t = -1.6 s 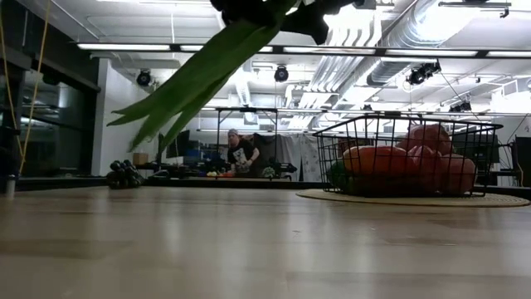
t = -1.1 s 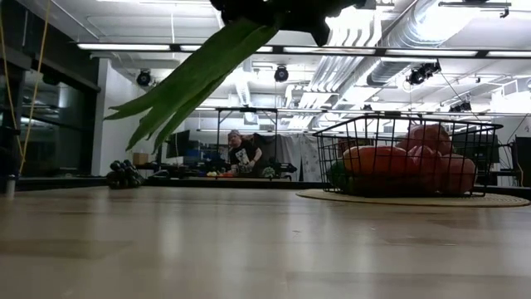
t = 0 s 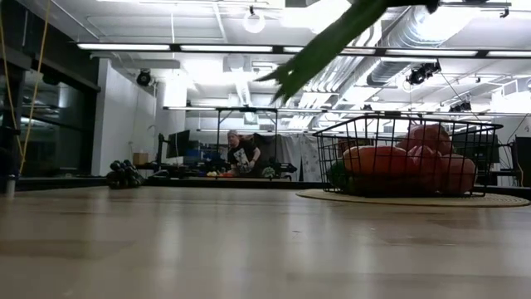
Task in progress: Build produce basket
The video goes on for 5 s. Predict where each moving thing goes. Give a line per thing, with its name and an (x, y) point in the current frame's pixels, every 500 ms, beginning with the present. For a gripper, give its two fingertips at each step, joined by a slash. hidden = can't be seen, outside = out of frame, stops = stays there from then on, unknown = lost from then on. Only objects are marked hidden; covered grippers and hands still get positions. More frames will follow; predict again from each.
corn in green husk: (347, 26) (361, 64) (375, 102) (383, 126) (383, 130) stops
black grape bunch: (124, 174) (124, 174) (124, 174) (124, 174) (124, 174) (124, 174) (124, 174) (124, 174) (124, 174) (133, 175) (149, 175)
robot's left gripper: outside outside outside outside outside outside (155, 93)/(175, 88) (129, 138)/(152, 141) (119, 154)/(144, 158) (115, 173)/(139, 177) (140, 184)/(165, 183)
robot's right gripper: outside/(379, 7) (404, 52)/(407, 63) (418, 108)/(426, 115) (423, 108)/(437, 122) (412, 24)/(422, 51) outside outside/(340, 20) outside/(339, 26) outside/(339, 26) outside/(339, 27) outside/(340, 30)

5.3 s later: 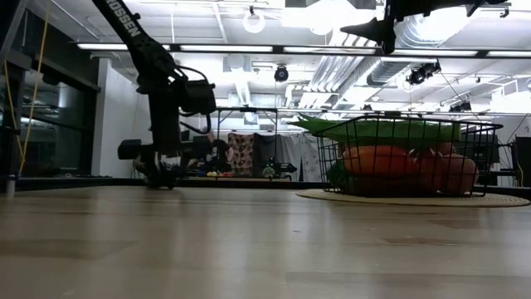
black grape bunch: (159, 174) (167, 167) (193, 136) (246, 79) (303, 41) (377, 55) (360, 124) stops
robot's left gripper: (161, 182)/(179, 181) (171, 169)/(172, 169) (186, 129)/(187, 129) (229, 62)/(230, 61) (295, 3)/(295, 2) (366, 25)/(369, 21) (352, 68)/(366, 56) (308, 14)/outside outside outside outside
robot's right gripper: outside/(340, 30) outside/(339, 28) outside/(338, 21) outside outside outside outside outside outside outside outside

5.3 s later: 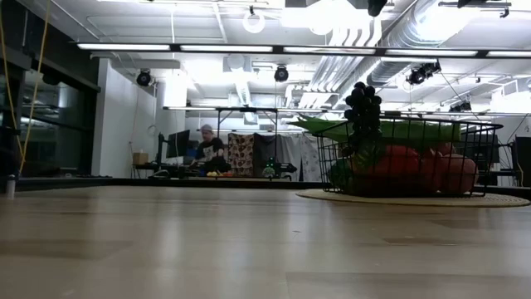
red grape bunch: hidden hidden hidden hidden hidden (64, 86) (220, 73) (302, 38) (348, 69) (350, 108) (349, 115)
robot's left gripper: outside outside outside outside outside outside (239, 48)/(241, 46) (300, 3)/outside (354, 59)/(357, 57) (344, 74)/(356, 69) (292, 6)/outside

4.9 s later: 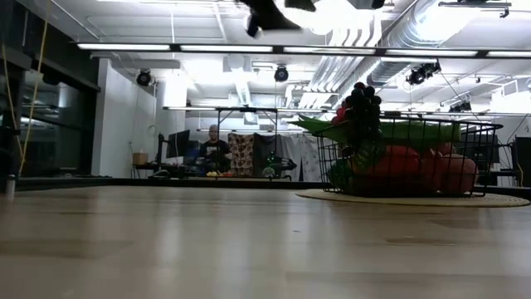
robot's left gripper: (306, 31)/(321, 17) outside outside outside outside (132, 33)/(132, 33) (137, 64)/(137, 64) stops
robot's right gripper: outside outside outside outside outside outside outside (412, 8)/(412, 10) (418, 37)/(418, 37) (417, 71)/(417, 71) (417, 71)/(417, 71)

